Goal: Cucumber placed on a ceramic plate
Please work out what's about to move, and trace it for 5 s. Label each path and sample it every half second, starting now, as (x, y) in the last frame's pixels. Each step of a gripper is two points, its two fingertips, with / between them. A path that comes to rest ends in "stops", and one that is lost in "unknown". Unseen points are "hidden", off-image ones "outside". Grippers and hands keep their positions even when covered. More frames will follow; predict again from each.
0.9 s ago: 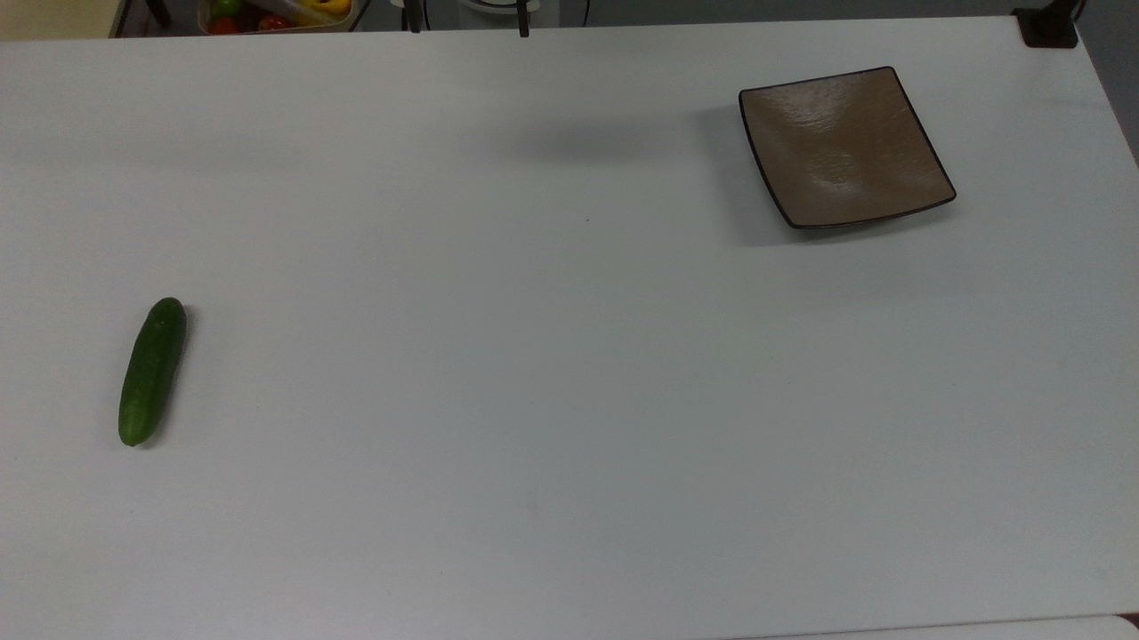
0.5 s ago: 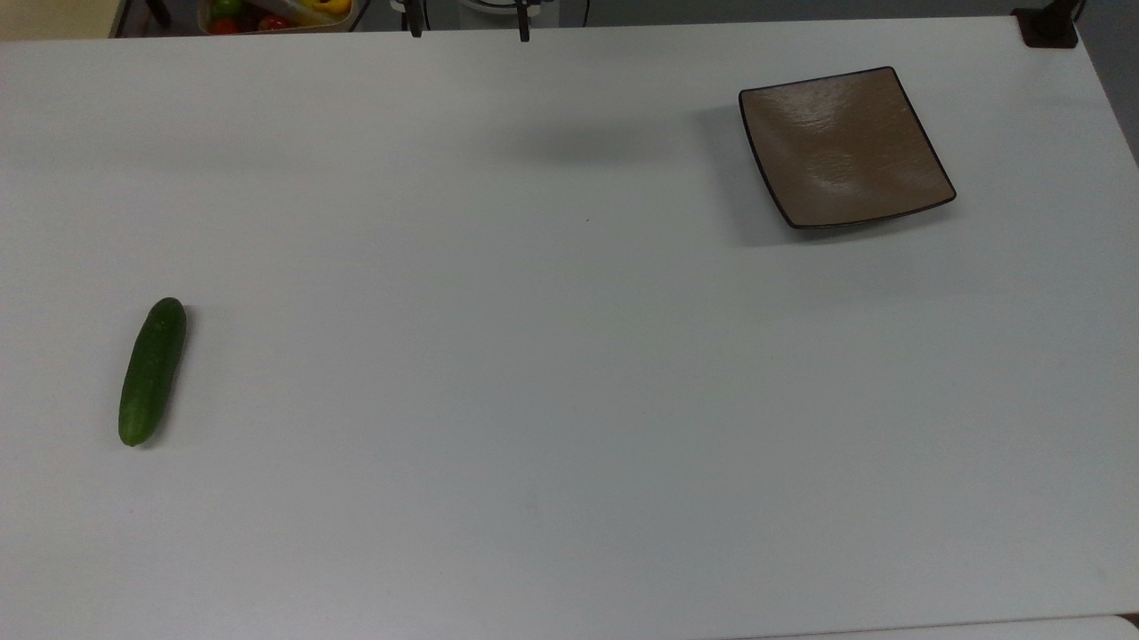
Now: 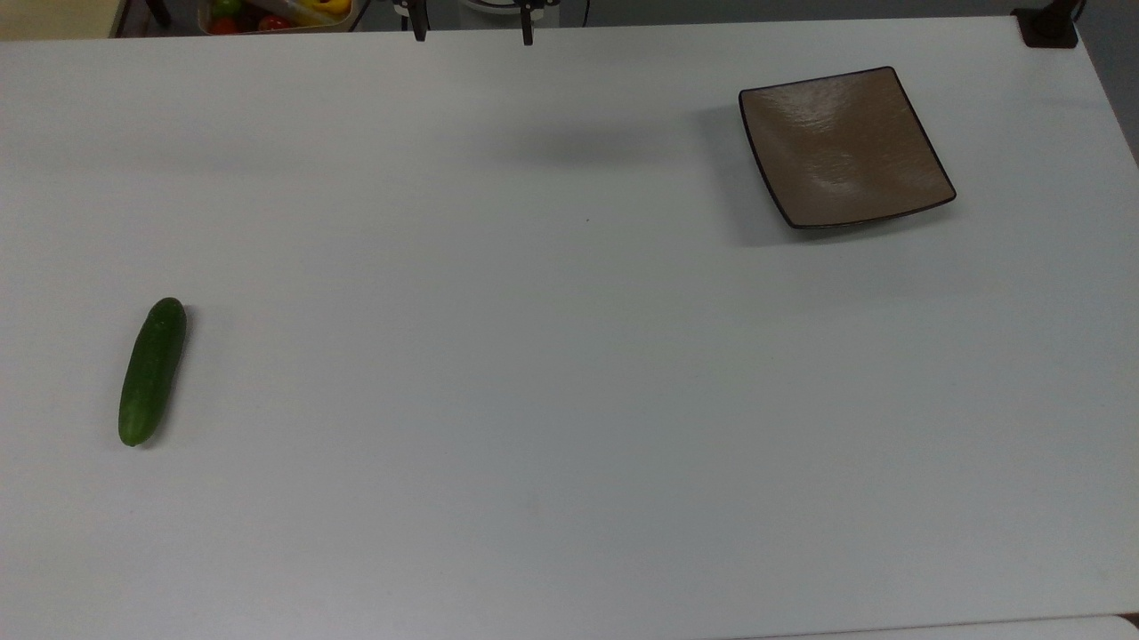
green cucumber: (151, 372) (151, 372) (151, 372) (151, 372) (151, 372) (151, 372) (151, 372) (151, 372) (147, 370) (139, 367) (180, 283)
gripper: (426, 36)/(524, 40) (399, 44)/(497, 44) (270, 119)/(374, 124) (163, 235)/(263, 252) (118, 301)/(208, 324) (118, 325)/(203, 346) (104, 336)/(189, 357) (115, 344)/(197, 364) (120, 348)/(180, 363) (127, 353)/(167, 362) (140, 274)/(185, 284)

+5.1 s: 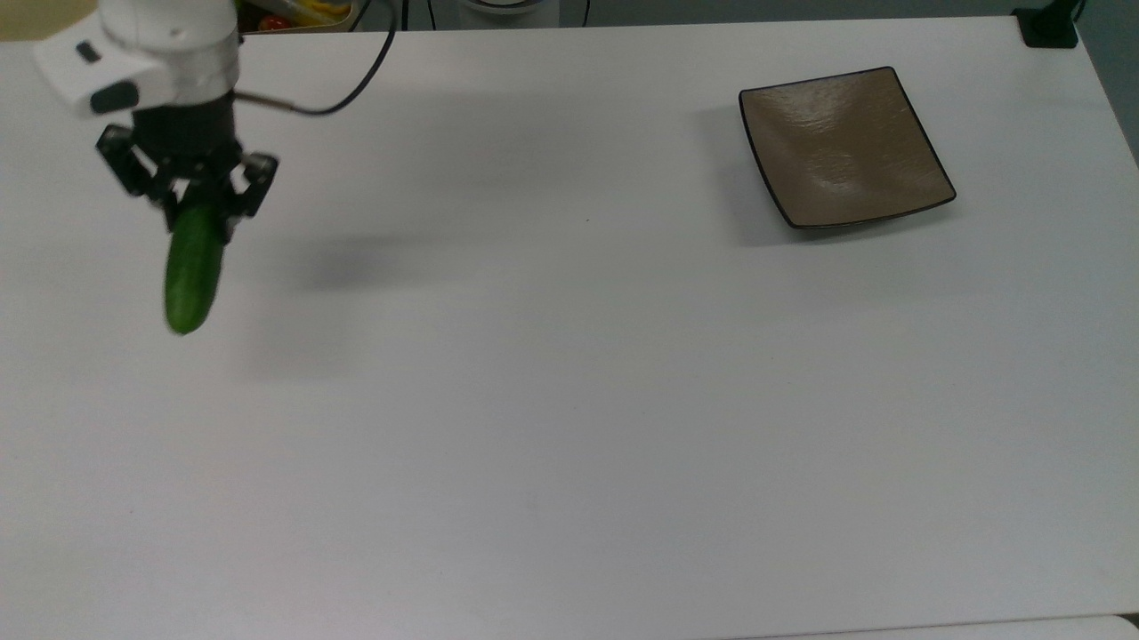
green cucumber: (196, 252) (403, 125) (590, 49) (709, 31) (800, 81) (842, 116) (833, 139) stops
gripper: (178, 228)/(224, 237) (342, 110)/(389, 112) (565, 11)/outside (680, 3)/outside (776, 57)/(813, 48) (822, 92)/(856, 85) (819, 119)/(860, 111) (814, 111)/(885, 96) (741, 52)/(825, 50) outside outside

